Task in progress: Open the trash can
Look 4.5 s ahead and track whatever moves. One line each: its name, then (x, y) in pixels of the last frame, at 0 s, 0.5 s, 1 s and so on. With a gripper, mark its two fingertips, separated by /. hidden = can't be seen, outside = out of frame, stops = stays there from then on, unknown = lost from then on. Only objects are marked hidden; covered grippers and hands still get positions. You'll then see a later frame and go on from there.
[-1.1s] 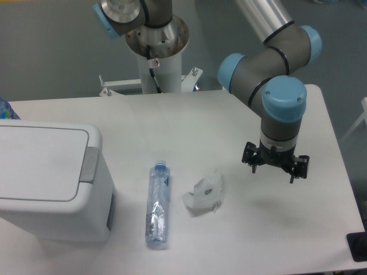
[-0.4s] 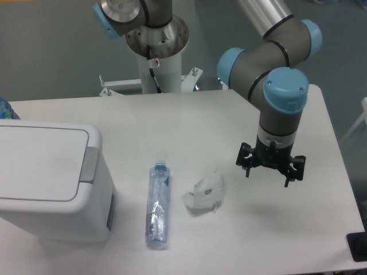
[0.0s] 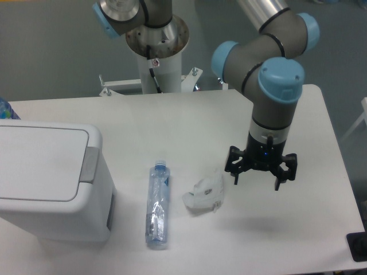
gripper: (275, 193)/(237, 188) (240, 198)/(199, 193) (178, 192)/(133, 178) (144, 191)/(99, 176) (137, 193)/(94, 178) (129, 193)/(87, 178) (129, 195)/(87, 180) (129, 194)/(86, 178) (180, 191)/(136, 181) (259, 192)/(219, 187)

